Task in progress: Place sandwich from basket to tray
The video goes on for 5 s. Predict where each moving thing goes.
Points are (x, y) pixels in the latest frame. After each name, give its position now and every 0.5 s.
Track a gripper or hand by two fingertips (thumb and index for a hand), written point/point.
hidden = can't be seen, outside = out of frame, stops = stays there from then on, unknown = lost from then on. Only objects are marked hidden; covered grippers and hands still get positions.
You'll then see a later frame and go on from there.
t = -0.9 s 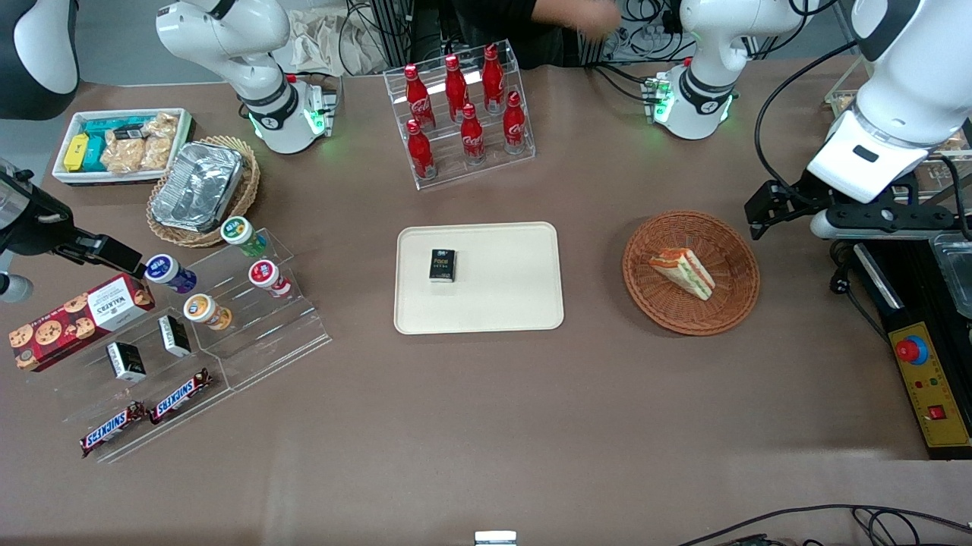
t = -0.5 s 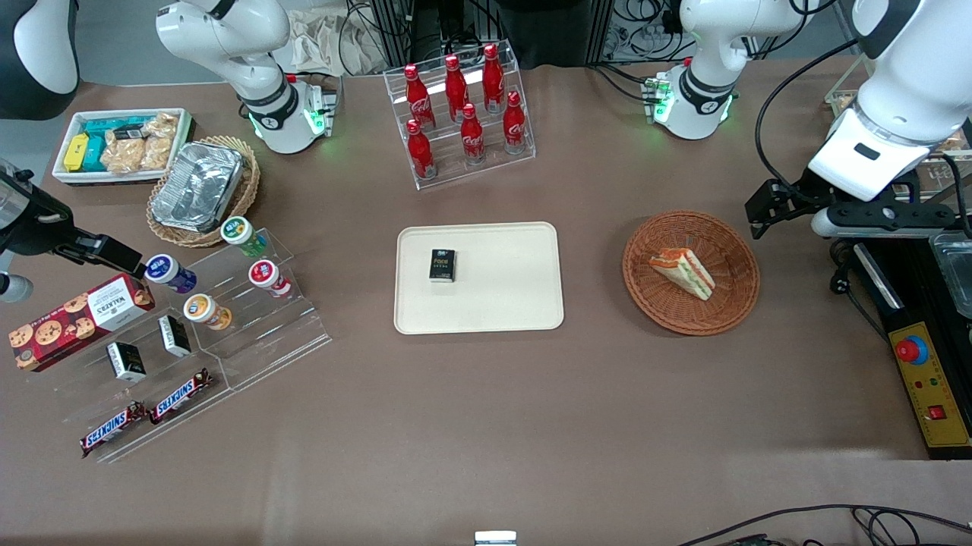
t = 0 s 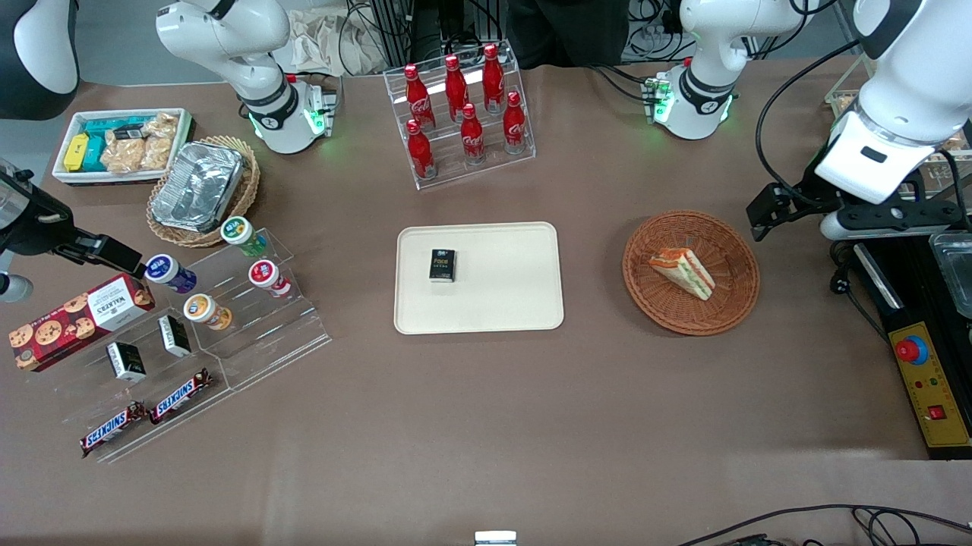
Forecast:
wrapped triangular sandwich: (683, 271) (683, 271) (683, 271) (683, 271) (683, 271) (683, 271) (683, 274) (680, 278) (672, 274) (617, 271) (566, 264)
hand on the left: outside outside outside outside outside outside outside outside (545, 9)/(536, 15) (535, 15)/(524, 22) (471, 25)/(464, 33)
hand on the right: outside outside outside outside outside outside outside outside (597, 8)/(606, 12) (586, 14)/(595, 18) (525, 24)/(535, 31)
gripper: (756, 238)/(818, 233) (748, 246)/(791, 216) (728, 241)/(756, 201) (698, 258)/(720, 223) (682, 271)/(704, 238) (672, 282)/(694, 251) (671, 282)/(686, 263) (681, 284)/(689, 273) (667, 269)/(675, 263) (598, 257)/(609, 253) (549, 245)/(559, 245)

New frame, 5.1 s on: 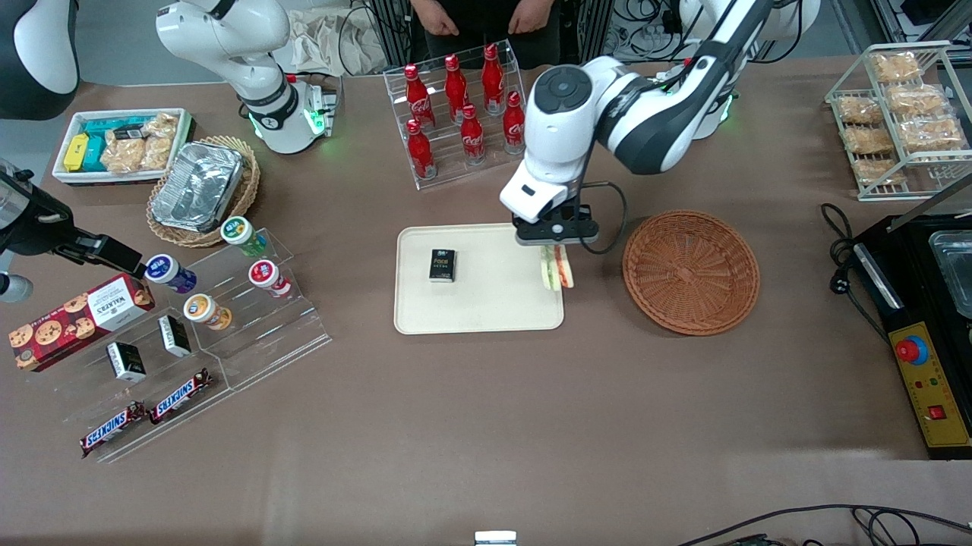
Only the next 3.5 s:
wrapped triangular sandwich: (556, 262) (539, 268) stops
hand on the left: (456, 27)/(450, 35) (434, 50)/(427, 62) (425, 48)/(416, 59) (422, 43)/(413, 53) (471, 36)/(462, 47) (513, 30)/(506, 41) (511, 31)/(502, 44) (521, 33)/(512, 47)
hand on the right: (510, 26)/(519, 33) (528, 9)/(536, 17) (524, 15)/(532, 24) (527, 20)/(535, 29) (573, 18)/(580, 27) (620, 11)/(627, 20) outside (624, 20)/(630, 30)
gripper: (543, 244)/(553, 244) (531, 251)/(541, 252) (527, 259)/(536, 260) (529, 265)/(547, 267) (517, 268)/(557, 272) (549, 268)/(601, 265) (620, 247)/(679, 243) (730, 235)/(793, 230)

